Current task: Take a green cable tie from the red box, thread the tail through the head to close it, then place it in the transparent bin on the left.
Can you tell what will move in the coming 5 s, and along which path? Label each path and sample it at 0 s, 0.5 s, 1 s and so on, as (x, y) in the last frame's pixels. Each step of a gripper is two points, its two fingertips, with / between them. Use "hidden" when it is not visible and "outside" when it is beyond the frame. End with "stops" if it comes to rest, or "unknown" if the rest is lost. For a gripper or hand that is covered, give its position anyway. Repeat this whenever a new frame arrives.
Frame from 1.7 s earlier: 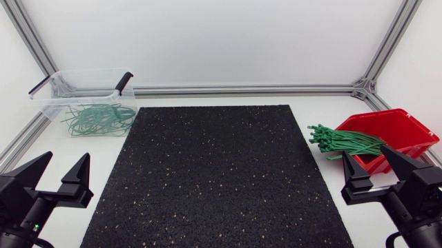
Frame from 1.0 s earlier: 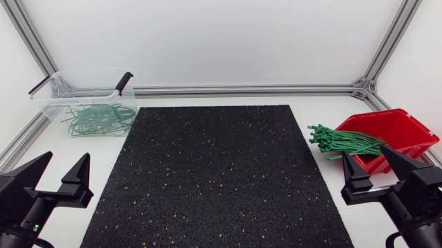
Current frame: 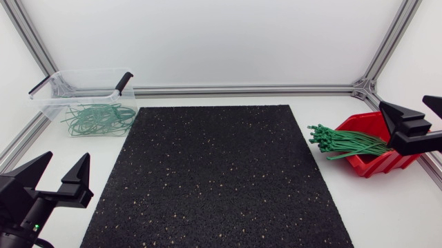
green cable tie: (358, 152) (358, 152) (358, 152) (358, 152) (363, 158) (363, 158) (361, 156) (360, 155) (361, 156) (362, 159) (364, 161)
robot's right gripper: (375, 103)/(424, 97) (367, 102)/(405, 86) (353, 139)/(367, 112) (349, 174)/(348, 145) (345, 191)/(341, 163) (359, 197)/(353, 166) (351, 194)/(344, 165) (347, 185)/(342, 157) (346, 177)/(343, 150) (340, 175)/(338, 159) (343, 178)/(342, 171)

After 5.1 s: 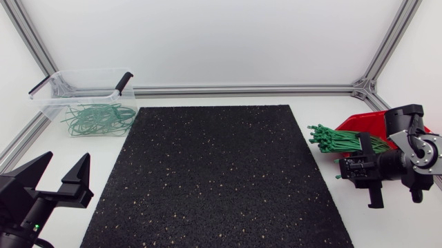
green cable tie: (364, 162) (365, 161) (369, 161) (366, 161) (364, 161) (362, 162) (361, 163) (371, 160) (364, 153) (347, 161) (328, 173)
robot's right gripper: (344, 177)/(343, 171) (346, 173)/(346, 169) (353, 169)/(353, 168) (355, 176)/(352, 163) (355, 176)/(352, 158) (347, 178)/(345, 166) (344, 173)/(344, 171) (345, 165)/(345, 165) (337, 133)/(337, 133) (322, 154)/(322, 154) (307, 159)/(307, 159)

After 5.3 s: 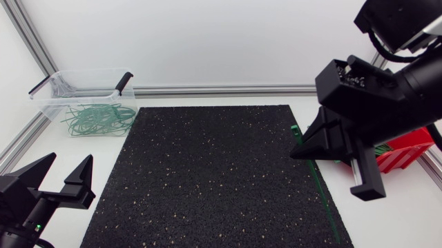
green cable tie: (316, 180) (280, 189) (267, 198) (250, 200) (237, 196) (233, 180) (231, 183) (231, 185) (228, 186) stops
robot's left gripper: (57, 155)/(96, 157) (73, 156)/(109, 162) (113, 149)/(136, 160) (153, 135)/(168, 148) (186, 124)/(197, 135) (205, 127)/(210, 136) (217, 126)/(222, 134) (226, 130)/(234, 136) (227, 130)/(232, 133) (227, 129)/(230, 130) (227, 128)/(228, 128)
robot's right gripper: (288, 159)/(288, 159) (256, 167)/(256, 167) (245, 178)/(245, 178) (226, 187)/(226, 187) (216, 165)/(216, 165) (215, 150)/(215, 150) (212, 155)/(212, 155) (211, 156)/(211, 156) (209, 157)/(209, 157) (207, 153)/(207, 153) (207, 154)/(207, 154)

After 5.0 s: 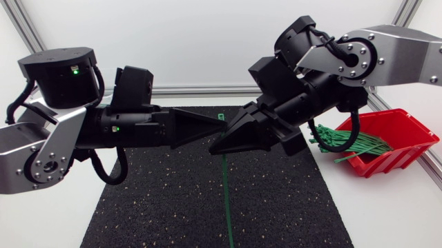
green cable tie: (225, 185) (225, 185) (225, 184) (224, 183) (224, 184) (224, 185) (217, 183) (202, 174) (189, 166) (183, 164) (182, 170)
robot's left gripper: (227, 128)/(228, 128) (227, 127)/(227, 128) (224, 131)/(226, 132) (224, 130)/(227, 132) (224, 129)/(225, 129) (224, 129)/(224, 129) (213, 126)/(214, 126) (197, 114)/(197, 114) (180, 99)/(180, 99) (174, 102)/(174, 102) (181, 100)/(181, 100)
robot's right gripper: (207, 154)/(207, 154) (206, 153)/(206, 153) (205, 154)/(205, 154) (205, 150)/(205, 150) (206, 151)/(206, 151) (204, 152)/(204, 152) (208, 160)/(208, 155) (232, 169)/(233, 143) (252, 160)/(259, 133) (248, 175)/(254, 144) (242, 146)/(252, 107)

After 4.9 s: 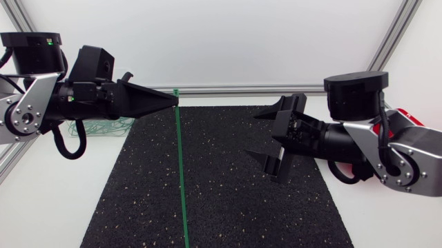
green cable tie: (182, 171) (186, 167) (188, 172) (190, 173) (192, 174) (193, 173) (193, 173) (195, 173) (197, 172) stops
robot's left gripper: (180, 104)/(180, 104) (185, 92)/(185, 92) (189, 96)/(189, 96) (193, 99)/(193, 99) (195, 102)/(195, 101) (197, 102)/(197, 102) (197, 102)/(197, 102) (197, 102)/(197, 102) (195, 101)/(195, 101) (190, 103)/(190, 103) (190, 105)/(190, 105)
robot's right gripper: (242, 151)/(253, 115) (230, 134)/(233, 97) (207, 172)/(196, 158) (198, 213)/(185, 205) (193, 231)/(183, 227) (193, 234)/(186, 232) (191, 233)/(188, 232) (190, 231)/(189, 230) (187, 216)/(187, 216) (188, 229)/(188, 229) (192, 234)/(192, 234)

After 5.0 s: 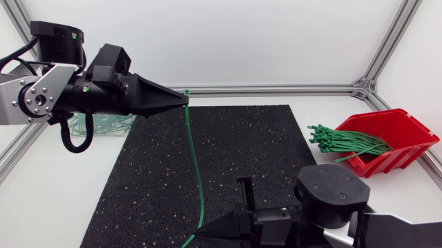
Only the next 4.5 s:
green cable tie: (198, 174) (203, 183) (198, 189) (209, 202) (221, 181) (233, 169) (241, 167) (251, 171) (259, 175) (261, 176)
robot's left gripper: (190, 105)/(190, 105) (190, 106)/(190, 106) (190, 113)/(190, 113) (191, 133)/(191, 133) (203, 142)/(203, 142) (216, 133)/(216, 133) (216, 126)/(217, 126) (221, 122)/(221, 122) (225, 120)/(225, 120) (225, 120)/(225, 120)
robot's right gripper: (192, 234)/(192, 234) (192, 246)/(192, 246) (190, 227)/(190, 227) (187, 170)/(187, 170) (194, 110)/(194, 110) (203, 112)/(203, 112) (221, 108)/(221, 108) (225, 113)/(225, 113) (232, 115)/(232, 115) (223, 113)/(223, 113)

